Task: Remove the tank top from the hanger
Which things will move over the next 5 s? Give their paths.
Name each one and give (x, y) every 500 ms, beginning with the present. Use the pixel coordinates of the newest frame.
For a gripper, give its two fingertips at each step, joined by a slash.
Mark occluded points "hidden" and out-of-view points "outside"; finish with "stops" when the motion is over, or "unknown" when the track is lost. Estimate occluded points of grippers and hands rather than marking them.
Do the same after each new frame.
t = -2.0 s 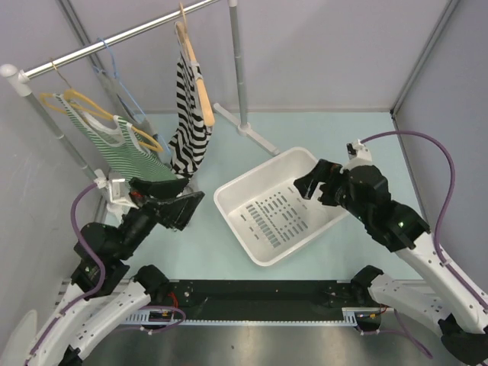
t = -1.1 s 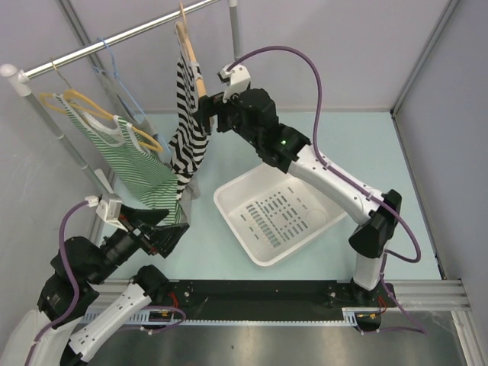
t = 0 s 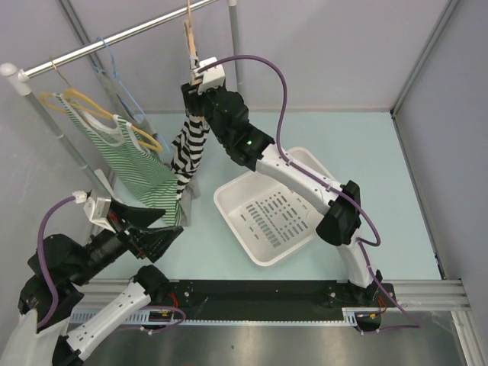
black-and-white striped tank top: (191, 133) (191, 127) (185, 117) (185, 120) (185, 124) (185, 124) (184, 125) (178, 124) (178, 119) (186, 116) (196, 138)
beige plastic hanger: (195, 66) (196, 65) (183, 66) (186, 71) (178, 75) (175, 76) (174, 76) (171, 75) (176, 75) (188, 77) (205, 113)
robot's left gripper: (166, 208)/(183, 224) (172, 203)/(188, 219) (168, 195)/(184, 212) (166, 193)/(183, 211) (170, 195)/(187, 213) (167, 199)/(184, 215) (163, 200)/(181, 216) (163, 199)/(180, 216) (163, 199)/(180, 216) (163, 192)/(180, 209) (171, 122)/(198, 135)
robot's right gripper: (183, 88)/(203, 81) (187, 83)/(207, 75) (198, 68)/(198, 68) (186, 66)/(213, 53) (181, 90)/(206, 77) (166, 98)/(191, 86) (157, 103)/(176, 98) (167, 99)/(172, 98) (169, 89)/(175, 87) (191, 105)/(196, 103) (218, 144)/(222, 142)

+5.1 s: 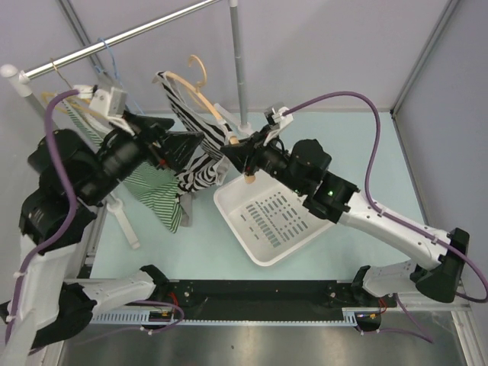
black-and-white striped tank top: (197, 141) (200, 165) (199, 171) (200, 169) (207, 153) (204, 153) (206, 153) (205, 155) (202, 161) (203, 157) (212, 157)
beige plastic hanger: (207, 117) (208, 138) (210, 147) (214, 146) (198, 138) (194, 145) (194, 146) (194, 145) (194, 141) (194, 133) (190, 142)
robot's left gripper: (176, 119)/(204, 131) (188, 107)/(215, 112) (201, 103)/(220, 106) (213, 96)/(215, 96) (199, 80)/(199, 80) (191, 87)/(191, 87) (194, 90)/(194, 90) (192, 91)/(192, 91) (190, 91)/(190, 91) (174, 75)/(174, 75) (170, 75)/(170, 75)
robot's right gripper: (221, 148)/(225, 145) (226, 170)/(229, 167) (226, 179)/(229, 175) (230, 179)/(238, 170) (225, 162)/(242, 151) (192, 184)/(203, 164) (174, 178)/(180, 165) (174, 176)/(174, 176) (169, 209)/(169, 209) (171, 228)/(171, 228) (201, 212)/(201, 212)

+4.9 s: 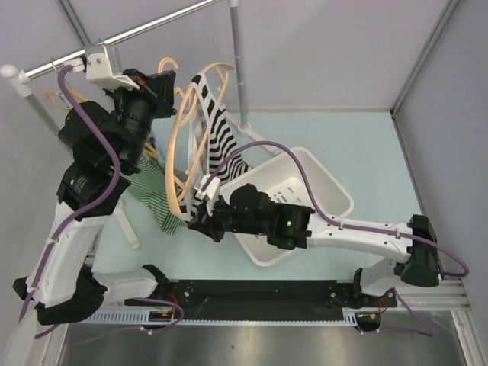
black-and-white striped tank top: (213, 153) (208, 168) (208, 166) (221, 156) (236, 116) (261, 129) (271, 184) (266, 217) (264, 221) stops
beige plastic hanger: (194, 134) (179, 161) (165, 169) (156, 179) (150, 182) (152, 181) (163, 173) (185, 156) (189, 153) stops
robot's left gripper: (171, 70)/(171, 70) (171, 103)/(171, 103) (151, 108)/(151, 108) (149, 122)/(149, 122) (124, 126)/(124, 126) (134, 125)/(134, 125) (140, 122)/(140, 122) (169, 100)/(169, 100) (173, 95)/(173, 95) (175, 93)/(175, 93) (172, 96)/(172, 96)
robot's right gripper: (188, 225)/(188, 225) (227, 157)/(227, 157) (225, 129)/(225, 129) (245, 105)/(245, 105) (236, 42)/(236, 42) outside (273, 107)/(273, 107) (277, 184)/(287, 180) (231, 195)/(258, 174) (170, 224)/(195, 193) (181, 201)/(196, 188)

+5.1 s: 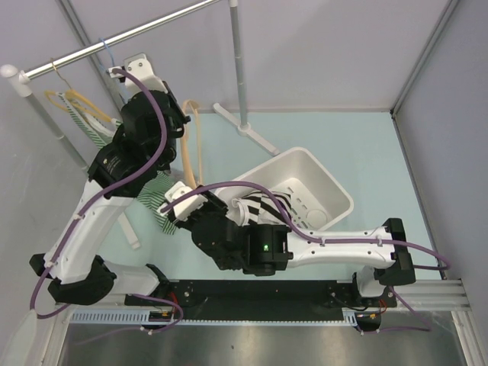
beige plastic hanger: (190, 153) (191, 147) (211, 118) (212, 88) (211, 57) (220, 52) (222, 57) (218, 57) (217, 54) (220, 52) (219, 50)
robot's left gripper: (171, 97)/(171, 97) (161, 95)/(162, 95) (145, 107)/(175, 102) (94, 145)/(121, 144) (109, 150)/(140, 149) (103, 149)/(134, 146) (95, 151)/(125, 147) (82, 158)/(110, 153) (81, 162)/(107, 158) stops
robot's right gripper: (186, 199)/(198, 188) (199, 185)/(207, 180) (222, 158)/(230, 154) (231, 107)/(238, 104) (223, 84)/(230, 83) (238, 78)/(244, 79) (228, 99)/(259, 93) (174, 125)/(195, 111) (146, 144)/(161, 132) (141, 138)/(160, 123) (141, 121)/(155, 111)

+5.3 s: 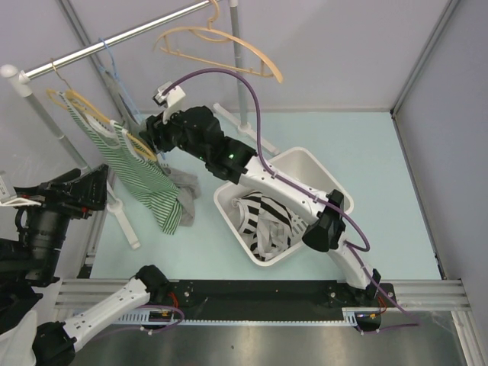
gray tank top: (152, 155) (150, 156) (154, 150) (163, 143) (181, 143) (196, 154) (204, 164) (207, 167) (205, 169) (202, 173) (202, 174)
blue wire hanger: (130, 103) (122, 102) (122, 86) (138, 73) (170, 81) (197, 104) (211, 117) (215, 120) (211, 124) (207, 131) (206, 133)
green striped tank top: (135, 164) (135, 164) (136, 165) (137, 169) (138, 173) stops
robot's left gripper: (80, 166)/(106, 162) (78, 166)/(104, 162) (82, 165)/(106, 161) (104, 150)/(131, 148) (140, 104)/(172, 101) (161, 77)/(193, 77) (204, 89)/(222, 92) (216, 92)/(216, 92) (208, 86)/(218, 89) (207, 97)/(222, 102) (205, 101)/(217, 106)
robot's right gripper: (140, 133)/(152, 124) (145, 131)/(146, 130) (149, 123)/(149, 123) (169, 110)/(169, 110) (206, 122)/(206, 122) (231, 138)/(231, 138) (243, 151)/(243, 151) (248, 154)/(248, 154) (242, 158)/(242, 158) stops

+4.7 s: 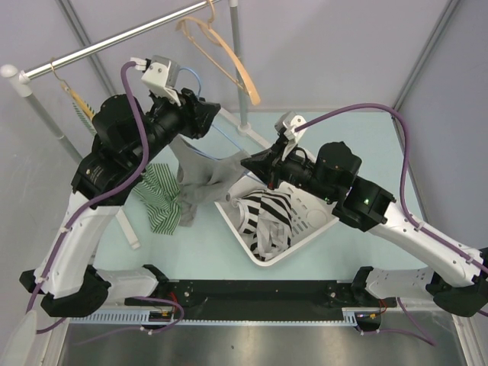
gray tank top: (202, 174) (202, 174) (199, 168) (195, 163) (194, 164) (193, 163) (197, 161) (208, 157) (204, 161) (187, 180) (205, 176)
blue wire hanger: (207, 133) (205, 133) (201, 126) (193, 118) (189, 117) (187, 117) (189, 117) (193, 119) (192, 112) (197, 106) (209, 114)
robot's left gripper: (206, 99)/(220, 104) (209, 102)/(209, 102) (198, 90)/(201, 90) (177, 80)/(180, 80) (173, 81)/(177, 81) (169, 80)/(172, 81) (170, 81)/(174, 82) (170, 84)/(174, 84) (160, 78)/(164, 78) (163, 68)/(166, 68) (185, 73)/(186, 73)
robot's right gripper: (242, 160)/(242, 160) (243, 160)/(243, 160) (252, 153)/(271, 139) (237, 143)/(258, 135) (204, 138)/(220, 134) (213, 127)/(229, 125) (218, 124)/(219, 124) (258, 122)/(258, 122) (271, 137)/(271, 137) (225, 152)/(225, 152) (238, 123)/(238, 123)

